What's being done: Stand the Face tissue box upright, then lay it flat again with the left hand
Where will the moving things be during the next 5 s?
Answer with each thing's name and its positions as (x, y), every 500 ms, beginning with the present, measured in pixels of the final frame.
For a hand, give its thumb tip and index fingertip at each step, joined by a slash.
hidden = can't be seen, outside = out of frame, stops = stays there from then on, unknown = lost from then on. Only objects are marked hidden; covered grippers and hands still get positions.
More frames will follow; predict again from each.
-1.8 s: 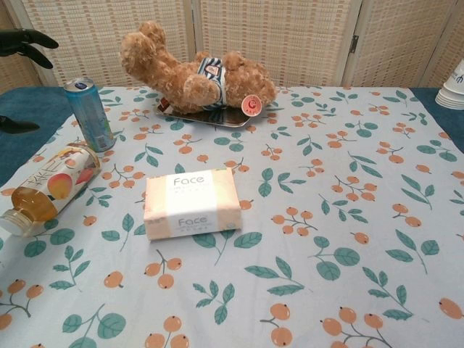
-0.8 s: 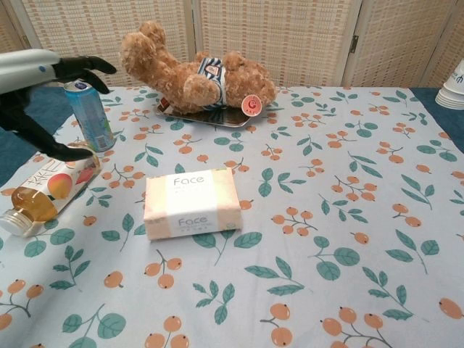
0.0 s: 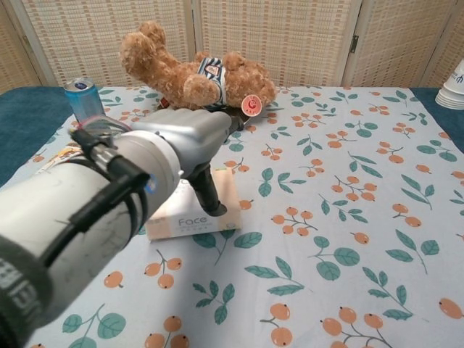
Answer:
Face tissue box: (192, 204) (192, 204) (192, 204) (192, 205) (202, 195) (235, 152) (224, 104) (196, 104) (188, 127) (185, 143) (180, 147)
left robot hand: (224, 211)/(241, 127) (222, 211)/(235, 138) (223, 217)/(233, 152) (220, 225)/(229, 166) (224, 216)/(233, 159) (256, 161)/(252, 105) (238, 94)/(213, 55) (204, 95)/(177, 59) (196, 122)/(172, 83) (193, 139)/(169, 100) (190, 142)/(161, 97)

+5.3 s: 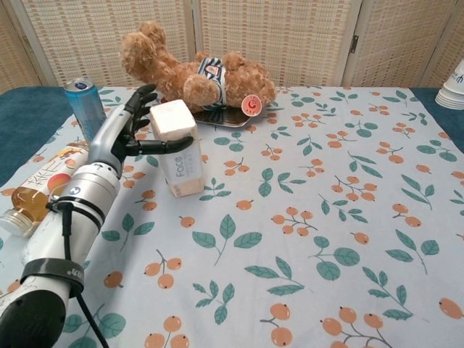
Face tissue box: (178, 148) (178, 148) (178, 148) (178, 148) (178, 148) (178, 148) (178, 148) (178, 148) (175, 149) (178, 141) (236, 109)
left robot hand: (192, 139)/(155, 87) (192, 112)/(152, 49) (195, 109)/(175, 38) (183, 129)/(199, 65) (178, 123)/(197, 62) (177, 129)/(191, 68) (181, 133)/(194, 74) (173, 139)/(185, 81) (168, 146)/(179, 95) (173, 138)/(181, 93) (223, 104)/(217, 62)

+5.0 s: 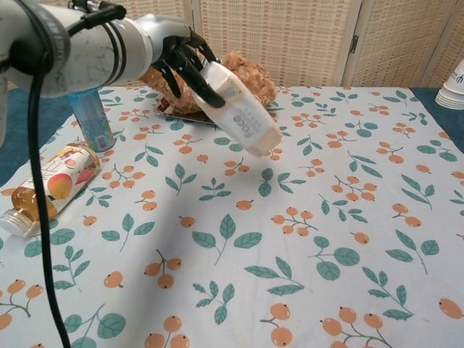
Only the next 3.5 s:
Face tissue box: (236, 109) (232, 95) (217, 128) (212, 153) (209, 162) (207, 165) (204, 168) (204, 168)
left robot hand: (223, 104)/(217, 62) (210, 104)/(196, 60) (195, 143)/(182, 97) (192, 168)/(180, 125) (188, 178)/(173, 134) (187, 175)/(162, 117) (191, 136)/(162, 71) (160, 78)/(162, 21)

